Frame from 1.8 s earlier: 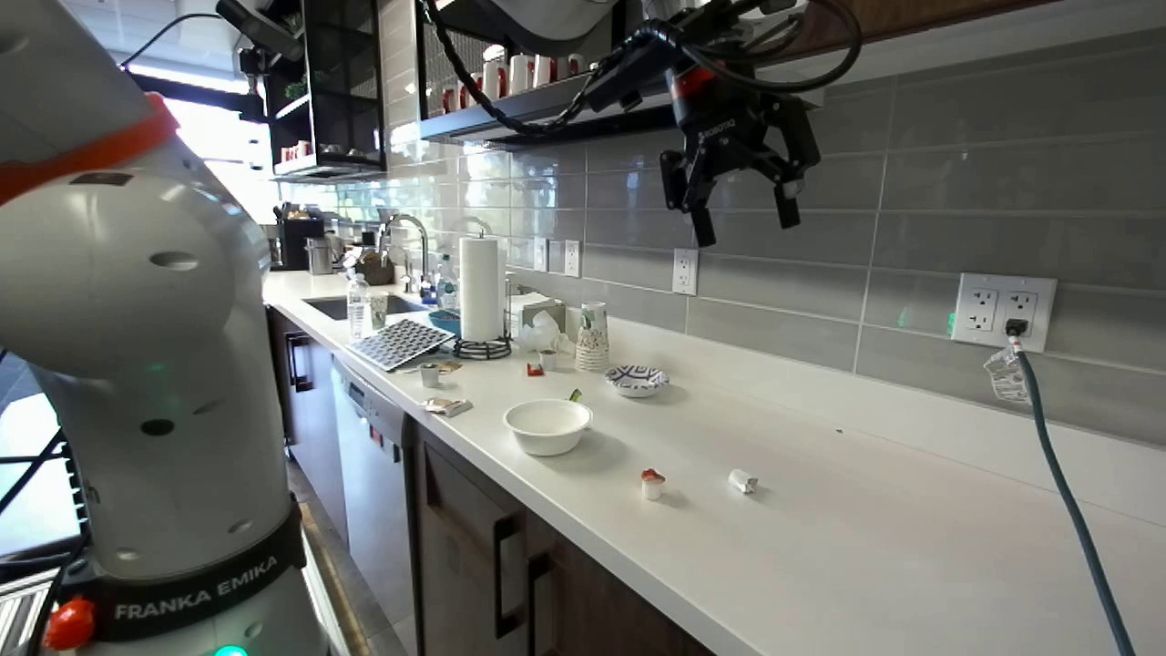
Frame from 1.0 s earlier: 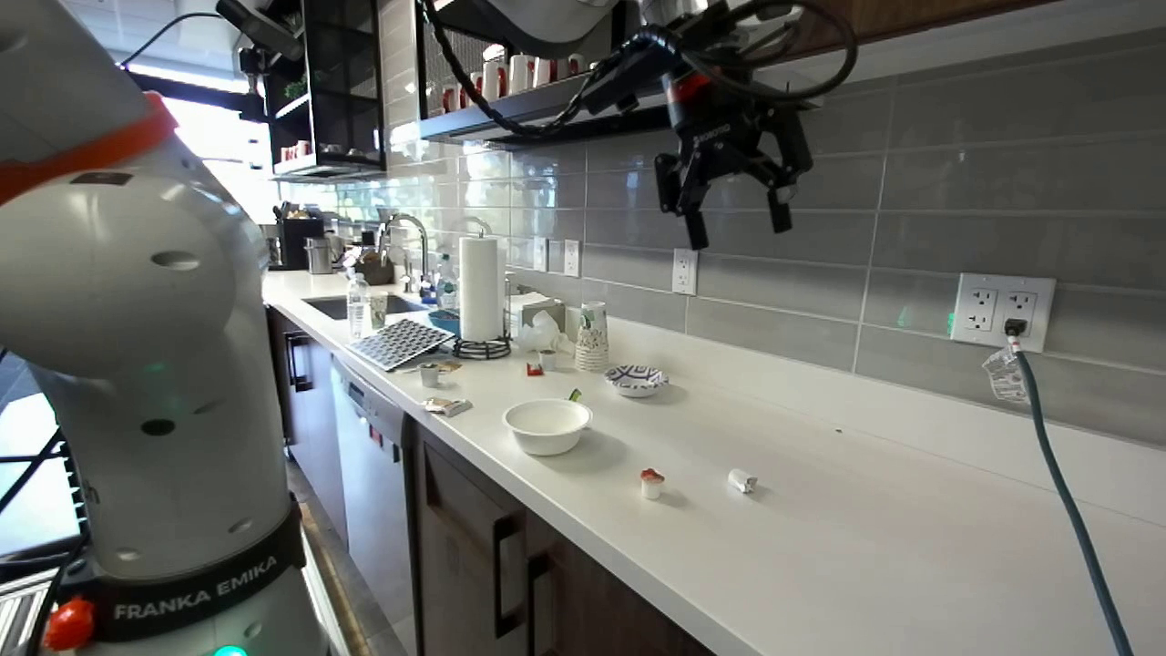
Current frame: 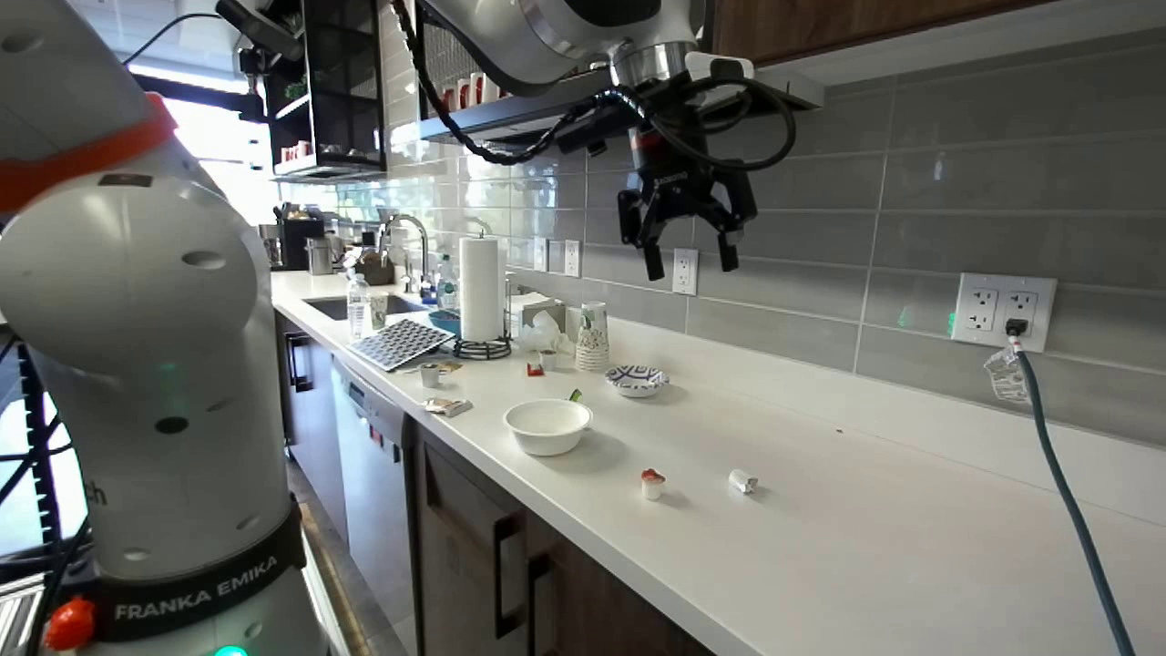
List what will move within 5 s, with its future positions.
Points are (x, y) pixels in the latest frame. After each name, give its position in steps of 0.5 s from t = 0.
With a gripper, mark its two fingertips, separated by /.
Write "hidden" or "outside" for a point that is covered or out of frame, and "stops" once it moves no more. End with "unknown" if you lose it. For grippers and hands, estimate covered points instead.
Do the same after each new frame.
gripper: (731, 269)/(662, 279) (731, 269)/(662, 279) (731, 269)/(661, 279) (684, 308)/(617, 308) (679, 350)/(612, 352) (668, 387)/(602, 385) (665, 391)/(599, 389) (647, 427)/(583, 422) (643, 446)/(581, 443) (656, 461)/(596, 460) (672, 472)/(612, 470)

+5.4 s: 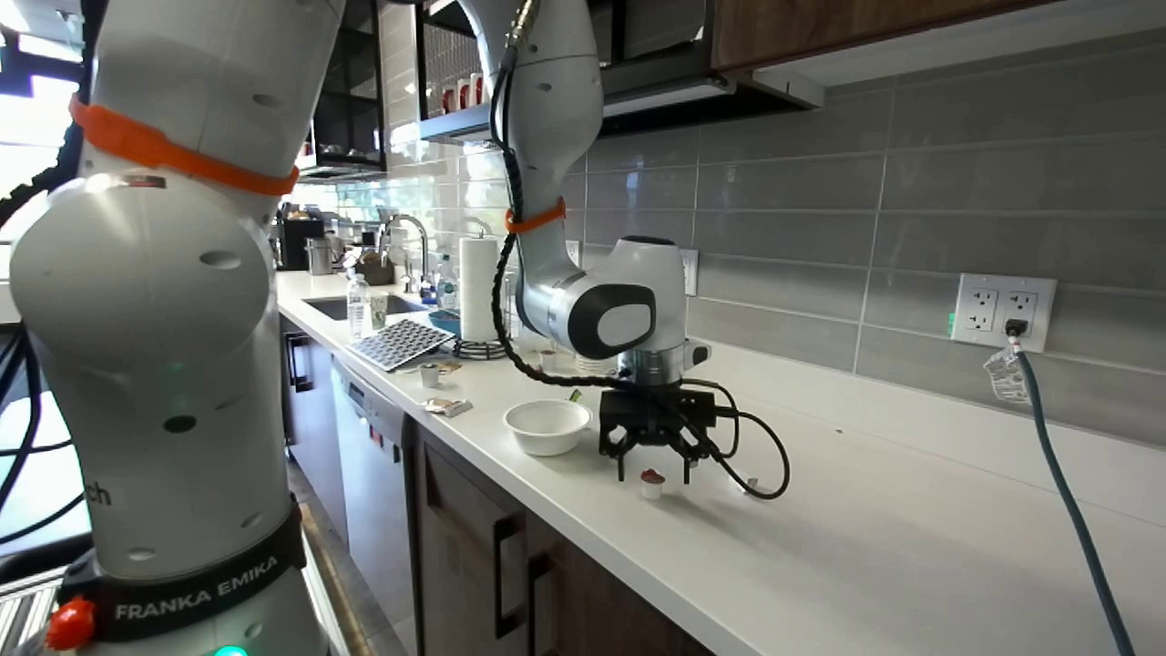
gripper: (683, 477)/(624, 476) (693, 481)/(634, 481) (690, 479)/(636, 480) (687, 480)/(639, 481) (686, 481)/(643, 482) (690, 481)/(644, 482) (689, 484)/(649, 484) stops

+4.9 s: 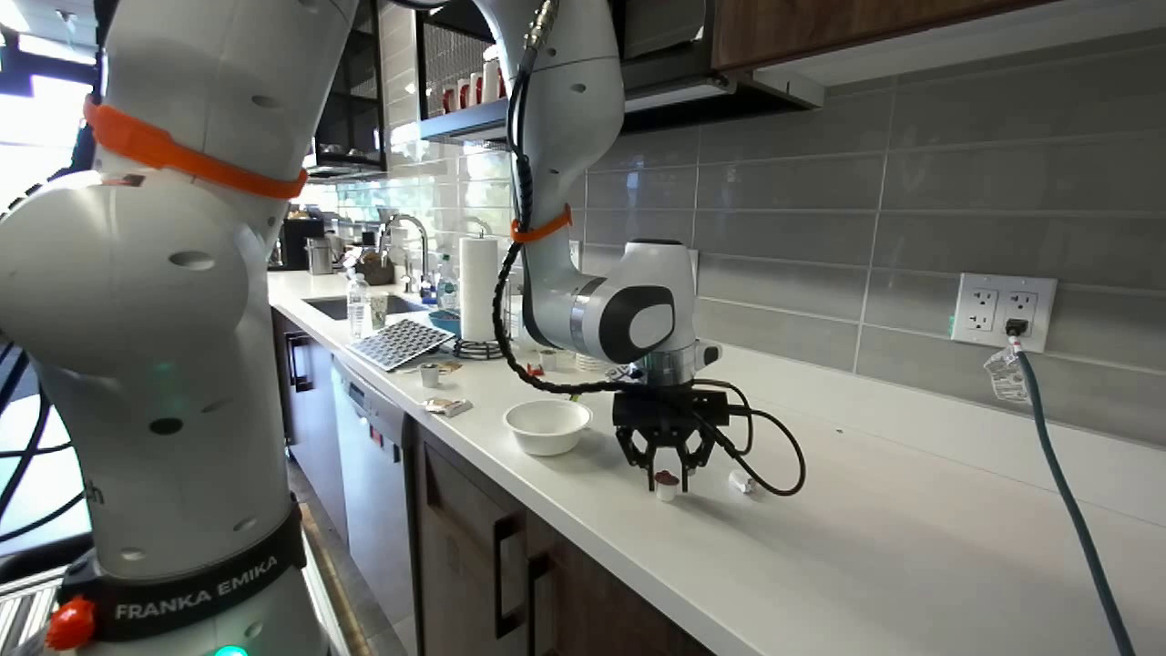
gripper: (684, 485)/(653, 485) (687, 483)/(650, 484) (695, 482)/(648, 482) (695, 486)/(656, 486) (692, 488)/(661, 488) (691, 488)/(662, 488) (690, 488)/(663, 488) (688, 486)/(664, 486) (686, 484)/(662, 484) (684, 474)/(660, 475) (674, 463)/(651, 465)

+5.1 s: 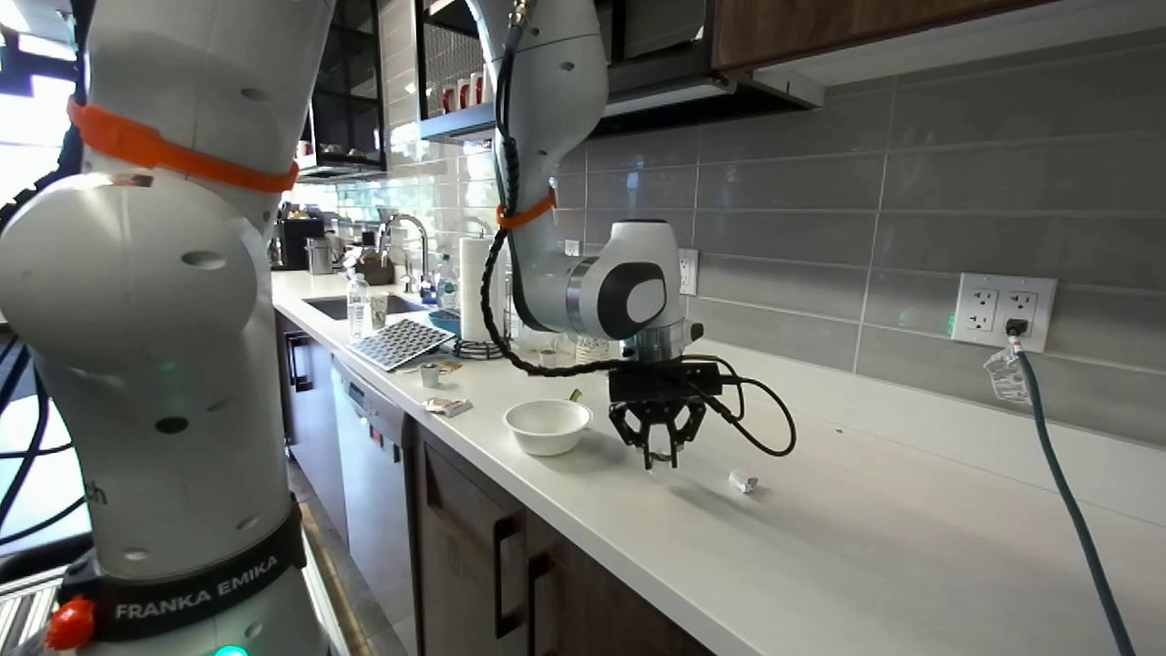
small white creamer cup with red lid: (659, 465) (644, 456) (632, 448) (624, 440) (613, 435) (605, 428) (600, 421) (594, 417) (588, 417) (584, 416) (580, 411)
gripper: (672, 462)/(650, 464) (655, 455)/(634, 457) (644, 446)/(623, 449) (636, 438)/(617, 441) (625, 433)/(606, 437) (615, 428)/(597, 432) (612, 420)/(594, 424) (604, 416)/(587, 420) (598, 417)/(582, 421) (594, 415)/(578, 419) (590, 410)/(575, 414)

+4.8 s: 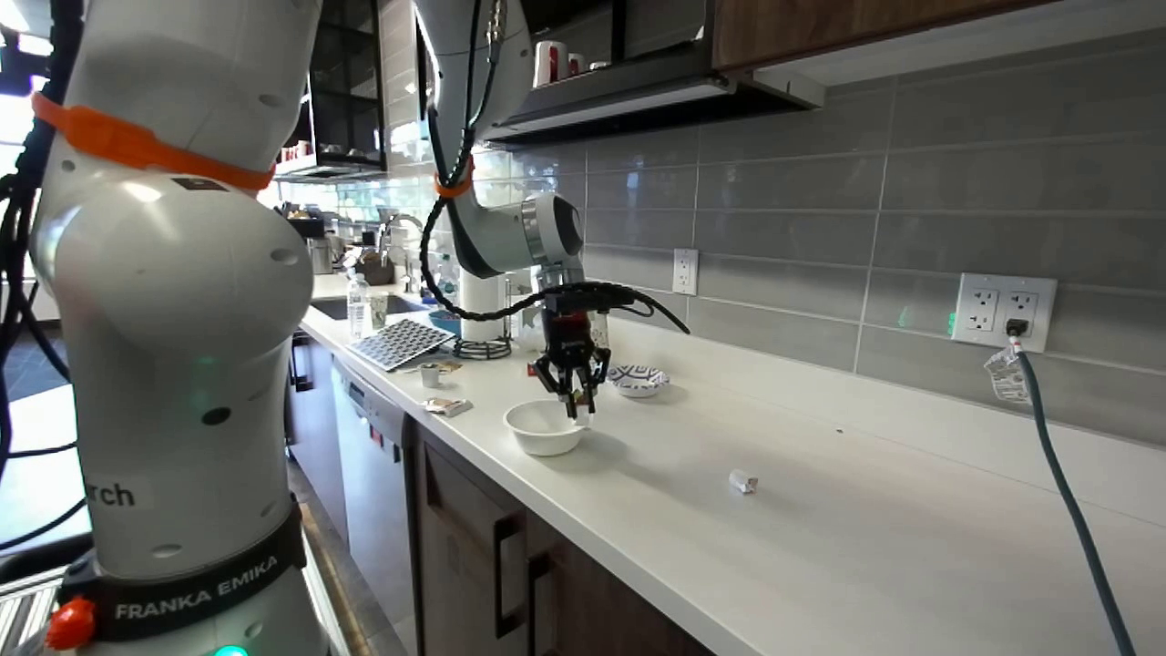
small white creamer cup with red lid: (581, 414) (578, 408) (578, 408) (575, 406) (572, 404) (569, 402) (567, 399) stops
gripper: (591, 412)/(576, 416) (589, 409)/(574, 413) (589, 409)/(574, 413) (588, 407)/(573, 411) (585, 402)/(571, 406) (579, 401)/(565, 404) (577, 397)/(562, 400) (574, 397)/(560, 400) stops

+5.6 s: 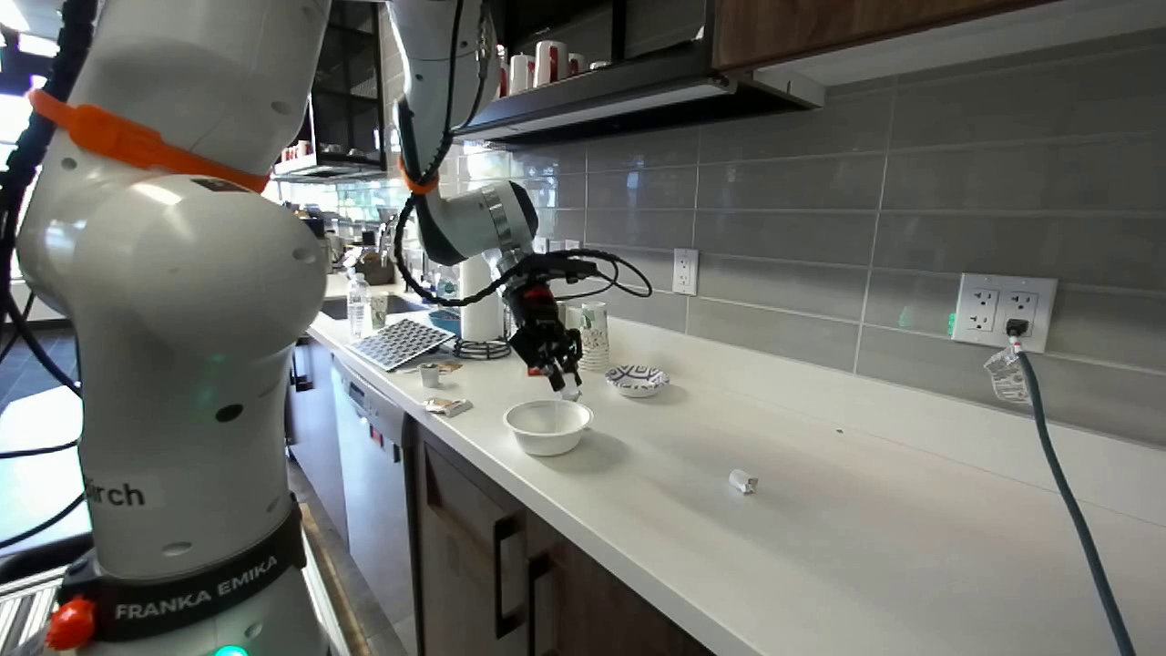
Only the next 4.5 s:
small white creamer cup with red lid: (570, 386) (569, 386) (568, 386) (571, 386) (576, 384) (579, 381) (582, 380) (597, 379) (623, 379) (647, 379)
gripper: (579, 384)/(564, 386) (579, 385)/(564, 387) (580, 385)/(565, 387) (581, 385)/(567, 387) (586, 381)/(574, 382) (589, 376)/(577, 378) (589, 376)/(577, 378) (609, 375)/(595, 377) (639, 375)/(623, 378) (664, 378)/(644, 381)

